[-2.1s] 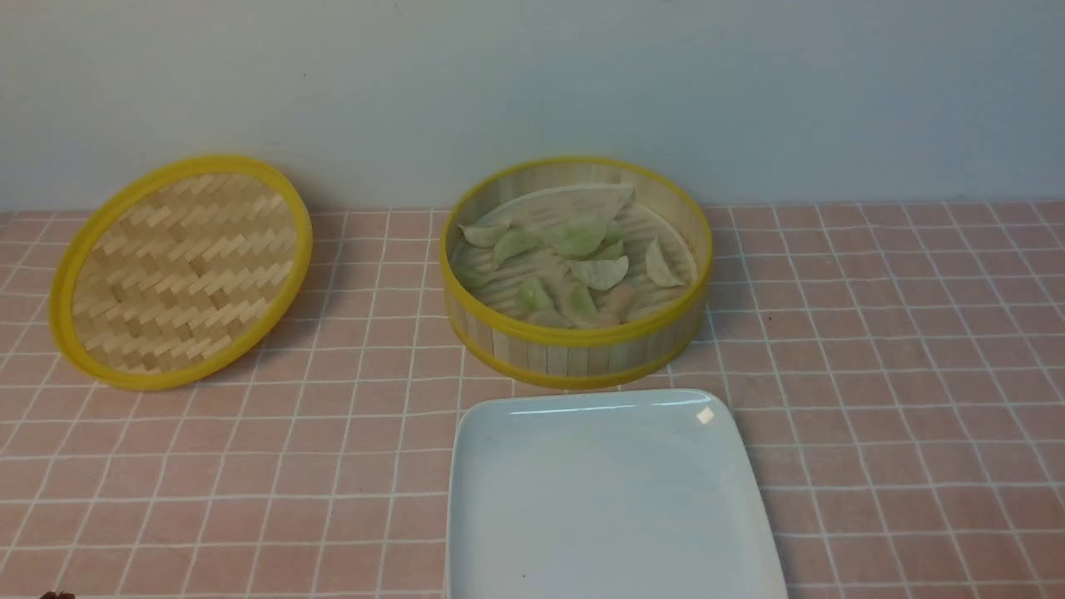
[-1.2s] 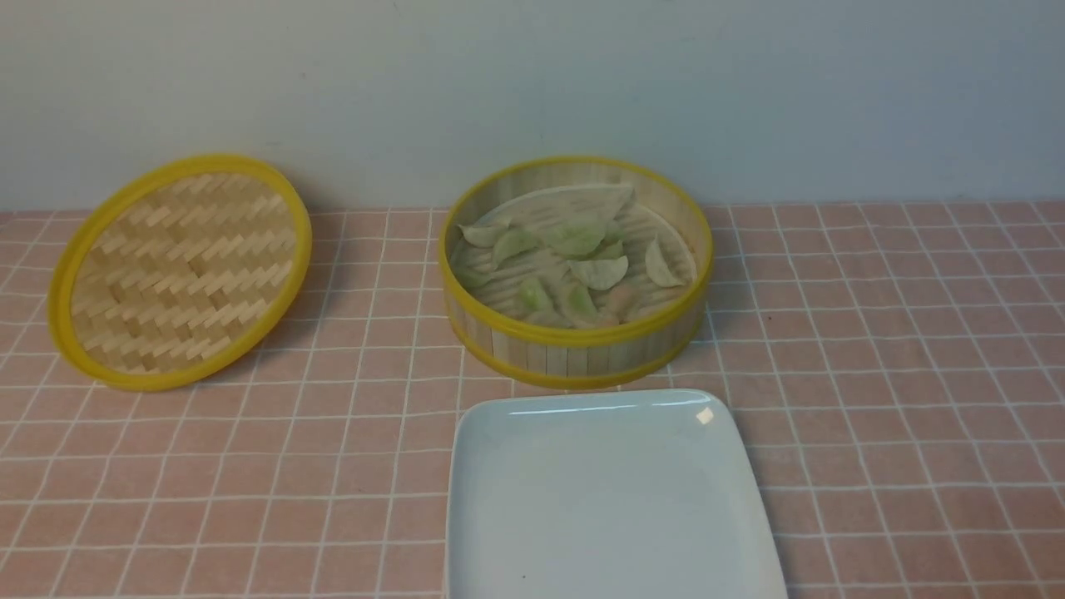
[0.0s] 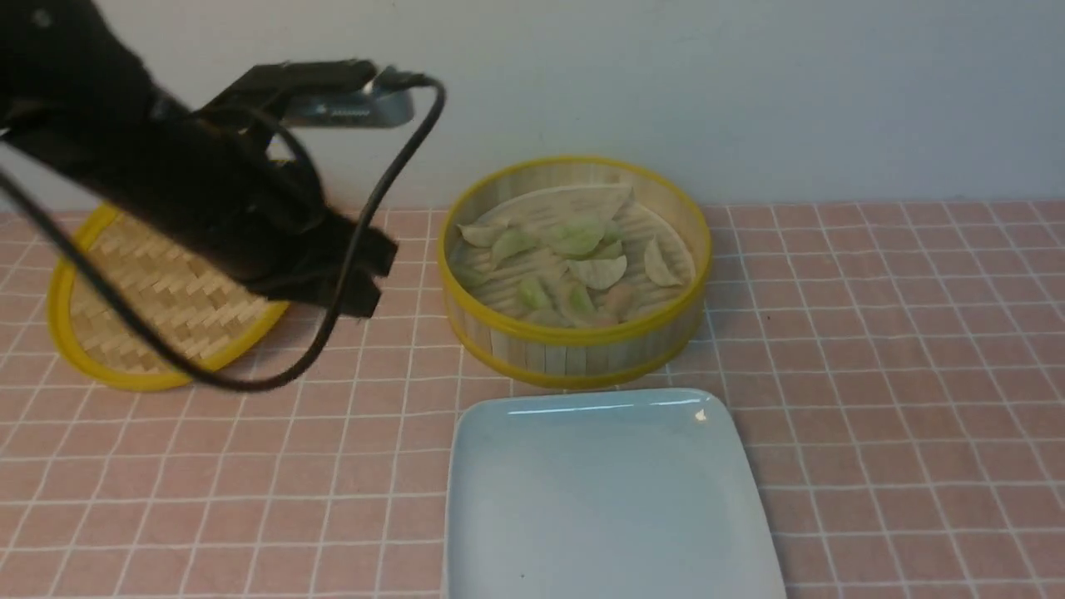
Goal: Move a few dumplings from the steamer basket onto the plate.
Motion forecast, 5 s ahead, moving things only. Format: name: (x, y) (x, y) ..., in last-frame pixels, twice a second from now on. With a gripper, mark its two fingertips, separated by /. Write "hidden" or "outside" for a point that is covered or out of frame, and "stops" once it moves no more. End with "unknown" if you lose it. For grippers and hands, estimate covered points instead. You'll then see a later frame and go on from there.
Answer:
green dumpling: (536, 296) (536, 296) (532, 297) (522, 269) (516, 241) (510, 417) (526, 520) (531, 546) stops
white dumpling: (661, 266) (661, 266) (660, 268) (659, 271) (659, 271) (659, 271) (659, 271) (659, 271) (659, 271) (659, 262) (665, 182)
robot's left gripper: (366, 312)/(366, 312) (525, 226)/(537, 230) (522, 279)/(566, 296) (529, 253)/(549, 259) (525, 164)/(548, 171) (522, 444)/(546, 457) (532, 479)/(567, 501) (521, 338)/(523, 339) (311, 388)/(311, 388) (192, 429)/(192, 429) (186, 432)/(186, 432)
robot's right gripper: outside outside outside outside (1061, 399)/(1062, 398) (1057, 423)/(1057, 423) (998, 396)/(998, 396) (836, 231)/(837, 231) (658, 230)/(680, 222) (641, 267)/(664, 260) (647, 96)/(659, 94)

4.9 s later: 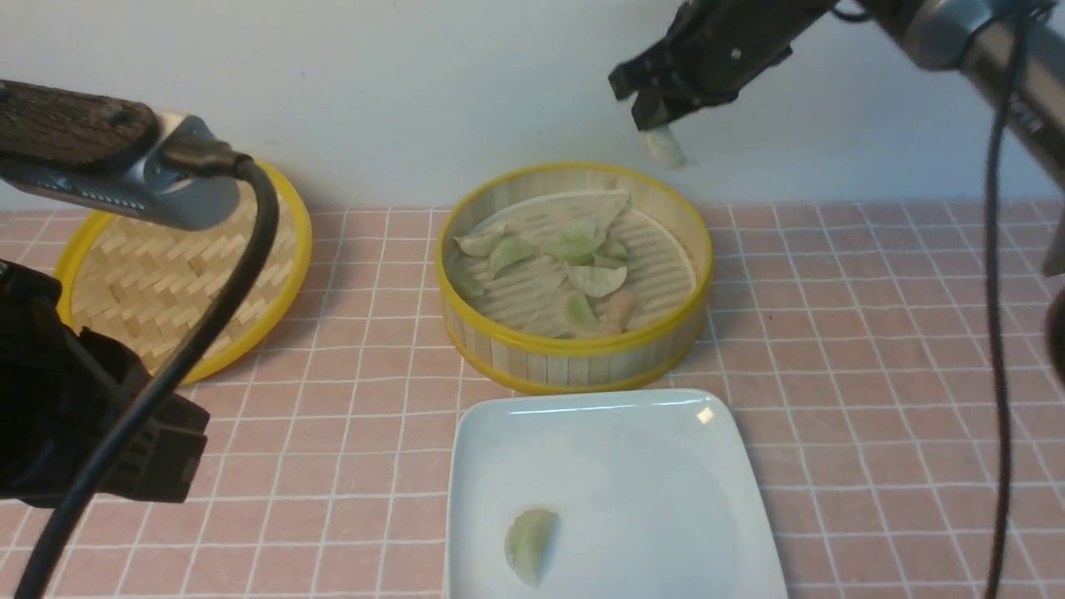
white dumpling: (662, 145) (680, 424) (622, 528) (559, 549) stops
robot's left gripper: (186, 432)/(186, 432) (183, 430)/(183, 430) (184, 420)/(184, 420) (195, 400)/(195, 400) (242, 299)/(242, 299) (234, 305)/(234, 305) outside outside (18, 544)/(18, 544) outside outside
robot's right gripper: (642, 119)/(653, 116) (639, 359)/(651, 353) (597, 459)/(640, 443) (716, 236)/(747, 225) outside outside stops

